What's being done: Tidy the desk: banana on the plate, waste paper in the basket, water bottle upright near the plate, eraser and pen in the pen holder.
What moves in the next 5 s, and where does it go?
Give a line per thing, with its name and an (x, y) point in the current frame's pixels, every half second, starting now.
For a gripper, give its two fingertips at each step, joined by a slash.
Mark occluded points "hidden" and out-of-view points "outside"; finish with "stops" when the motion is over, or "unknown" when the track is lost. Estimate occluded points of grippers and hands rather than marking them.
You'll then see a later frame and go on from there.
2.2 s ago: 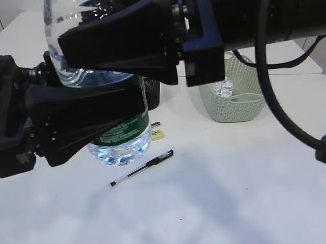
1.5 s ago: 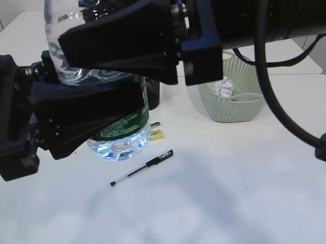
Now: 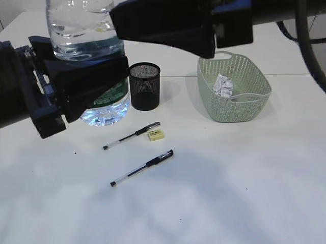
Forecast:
clear water bottle with green label: (90, 56) (65, 43) (43, 38) (35, 56) (28, 73) (29, 71) (45, 79) (58, 85) (64, 89) (71, 93) (70, 98)
robot's left gripper: (103, 47)/(119, 59) (77, 31)/(97, 39) (29, 26)/(53, 26) (50, 65)/(73, 67) (21, 87)/(44, 83) (22, 70)/(44, 74) (52, 86)/(69, 92) (53, 86)/(69, 92) (62, 93)/(77, 100) (71, 98)/(85, 105) (76, 106)/(89, 112)
robot's right gripper: (123, 19)/outside (153, 16)/outside (157, 26)/(178, 6) (157, 26)/(178, 6) (156, 28)/(177, 8) (156, 29)/(176, 9) (156, 29)/(176, 9) (155, 32)/(175, 11) (159, 42)/(177, 18) stops

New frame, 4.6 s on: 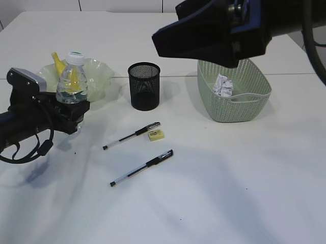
clear water bottle with green label: (72, 94) (70, 98) (68, 103) (66, 107) (60, 114) (55, 118) stops
robot's left gripper: (72, 98)/(86, 104) (76, 106)/(89, 113) (68, 112)/(81, 118) (67, 113)/(81, 119) (58, 124)/(78, 131) (49, 115)/(71, 123) (31, 89)/(56, 97) (4, 47)/(31, 54) outside outside outside
robot's right gripper: (159, 43)/(177, 19) (159, 43)/(177, 19) (159, 43)/(177, 19) (159, 43)/(177, 19) (159, 43)/(177, 19) (159, 43)/(177, 19) (160, 38)/(179, 14) (163, 23)/(185, 2) (162, 16)/(186, 1) (224, 90)/(248, 72) (245, 99)/(273, 82)

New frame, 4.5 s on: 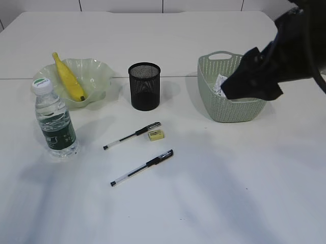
robot's right gripper: (227, 91)/(252, 74) (245, 99)/(273, 82) (247, 105)/(274, 88) (188, 109)/(214, 95) (157, 103)/(178, 94) (144, 105)/(165, 99) (141, 124)/(162, 119) (141, 135)/(163, 130) (145, 136)/(166, 131) stops

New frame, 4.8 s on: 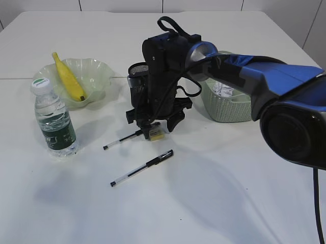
small yellow eraser: (156, 135) (157, 135) (158, 135) (153, 115) (150, 85) hidden hidden hidden hidden (144, 92) (144, 94)
robot's right gripper: (147, 136)/(167, 130) (147, 140)/(167, 134) (151, 139)/(162, 136) (146, 122)/(157, 120) (138, 81)/(149, 79) (144, 68)/(155, 65) (138, 64)/(149, 61) (137, 59)/(149, 55) (134, 61)/(151, 56) (146, 76)/(164, 70) (137, 43)/(156, 39)

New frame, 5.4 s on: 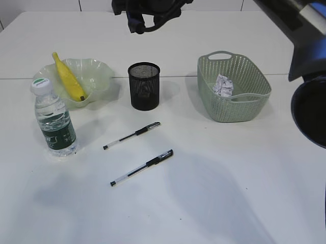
robot's left gripper: outside outside outside outside outside outside (34, 73)/(57, 86) (122, 100)/(139, 114) (139, 141)/(152, 155) (157, 145)/(169, 157) (154, 155)/(166, 167)
robot's right gripper: (134, 27)/(155, 24) (152, 25)/(172, 20) (182, 78)/(201, 74) (240, 104)/(260, 100) (311, 120)/outside outside outside outside stops

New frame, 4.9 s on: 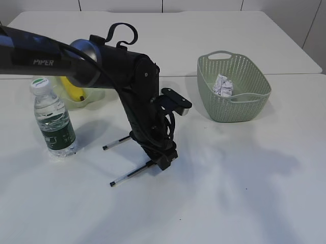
clear pen with black cap: (142, 168) (142, 168) (142, 168) (141, 167) (141, 168) (141, 168) (141, 168) (141, 168) (141, 168) (141, 162) (144, 149)
robot's left gripper: (154, 154)/(166, 166) (154, 157)/(165, 169) (154, 160)/(159, 165) (155, 161)/(157, 164) (157, 126)/(159, 128) (153, 126)/(157, 129) (148, 142)/(162, 155) (152, 155)/(166, 168) (149, 160)/(157, 169) (150, 166)/(151, 167) (155, 147)/(156, 149)

